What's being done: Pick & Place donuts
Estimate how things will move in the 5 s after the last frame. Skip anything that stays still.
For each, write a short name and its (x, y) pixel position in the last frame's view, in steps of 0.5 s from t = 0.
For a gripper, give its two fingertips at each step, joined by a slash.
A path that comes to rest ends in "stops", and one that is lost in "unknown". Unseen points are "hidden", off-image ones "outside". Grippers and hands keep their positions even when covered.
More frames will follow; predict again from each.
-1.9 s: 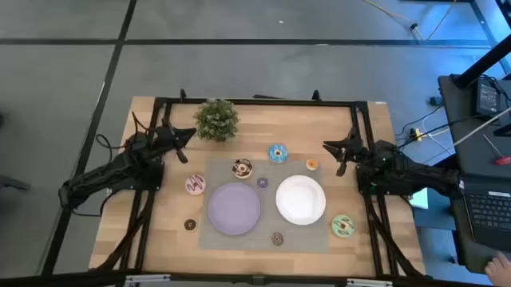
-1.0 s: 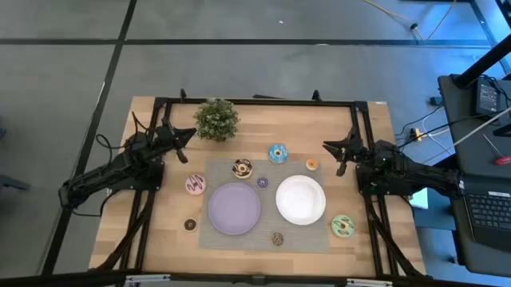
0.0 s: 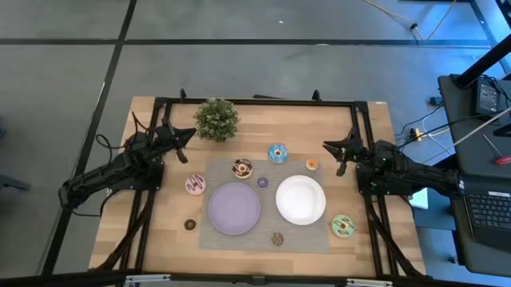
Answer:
robot's right gripper: (323, 145)/(324, 143) (322, 148)/(323, 145) (325, 142)/(325, 141) (329, 133)/(329, 131) (330, 132)/(331, 128) (327, 129)/(330, 126) (323, 147)/(329, 145) (315, 159)/(321, 156) (313, 161)/(319, 158) (315, 166)/(321, 164) (314, 165)/(316, 164)

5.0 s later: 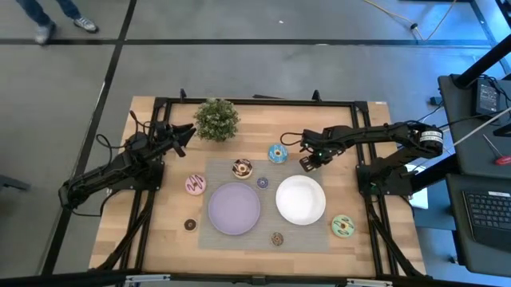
small orange donut: (312, 164) (312, 164) (312, 164) hidden hidden hidden (296, 191) stops
robot's right gripper: (314, 165)/(316, 164) (315, 164)/(315, 164) (312, 161)/(312, 161) (305, 180)/(305, 180) (304, 188)/(304, 188) (301, 189)/(302, 188) (307, 192)/(311, 190) (335, 219)/(339, 216) (347, 227)/(352, 226) (345, 228)/(358, 225) (350, 226)/(363, 223)

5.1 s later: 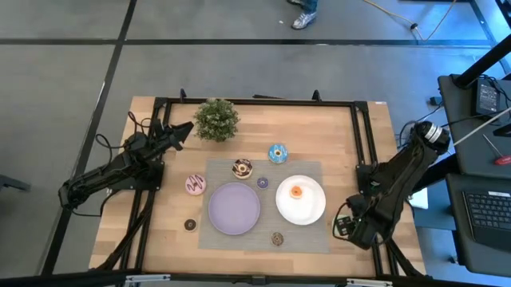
green frosted donut: (343, 226) (343, 226) (343, 227) (344, 228) (338, 224) (308, 204) (290, 201) (288, 203) (290, 205) (286, 206) (282, 206)
robot's left gripper: (192, 123)/(194, 125) (193, 123)/(194, 125) (193, 124)/(194, 125) (192, 123)/(194, 124) (196, 129)/(197, 131) (209, 137)/(209, 142) (249, 172)/(248, 181) (270, 185)/(268, 195) (273, 186)/(269, 203) (276, 186)/(272, 202) (274, 194)/(269, 209)
robot's right gripper: (349, 227)/(361, 224) (345, 229)/(354, 226) (345, 229)/(354, 227) (348, 229)/(352, 228) (342, 231)/(345, 229) (311, 206)/(313, 204) (292, 203)/(293, 200) (290, 199)/(290, 197) (294, 205)/(294, 203) (289, 207)/(290, 206) (287, 211)/(288, 210)

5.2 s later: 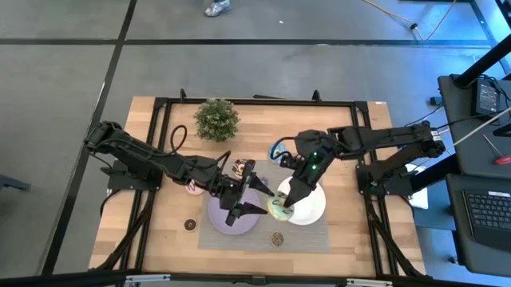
green frosted donut: (280, 206) (280, 206) (279, 206) (279, 205) (268, 196) (248, 187) (234, 188) (233, 191) stops
robot's left gripper: (274, 196)/(268, 212) (272, 200)/(268, 209) (272, 200)/(270, 204) (271, 201)/(271, 203) (263, 193)/(263, 196) (239, 183)/(239, 185) (229, 186)/(230, 188) (227, 189)/(227, 190) (230, 194)/(230, 196) (231, 195)/(231, 198) (229, 192)/(230, 199)
robot's right gripper: (285, 207)/(286, 206) (284, 206)/(285, 205) (284, 205)/(285, 204) (284, 207)/(286, 203) (300, 175)/(301, 169) (308, 157)/(311, 149) (301, 163)/(305, 155) (297, 166)/(302, 157) stops

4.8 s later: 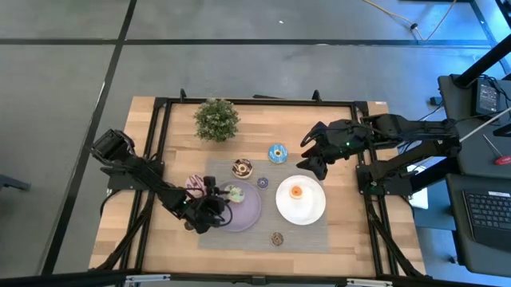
robot's left gripper: (230, 193)/(231, 199) (227, 196)/(227, 203) (220, 188)/(222, 195) (217, 169)/(220, 176) (219, 166)/(222, 173) (221, 173)/(222, 184) (221, 168)/(223, 180) (221, 172)/(225, 184) (192, 172)/(202, 176) (179, 176)/(190, 179) (184, 182)/(192, 184)
robot's right gripper: (297, 166)/(302, 157) (298, 168)/(302, 159) (299, 174)/(303, 163) (292, 158)/(300, 150) (281, 158)/(288, 150) (279, 157)/(287, 149) stops

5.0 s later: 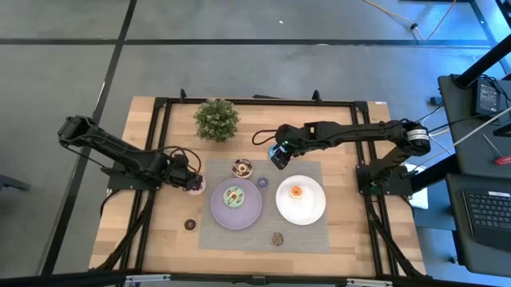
pink frosted donut: (195, 184) (195, 184) (195, 184) (195, 184) (200, 187) (211, 196) (222, 204) (226, 209) stops
robot's left gripper: (184, 182)/(192, 184) (184, 182)/(192, 184) (186, 184)/(194, 185) (190, 183)/(195, 184) (193, 182)/(195, 183) (222, 184)/(223, 185) (224, 201)/(225, 203) (222, 205)/(223, 207) (221, 203)/(224, 209) (217, 201)/(221, 207) (205, 197)/(209, 202)

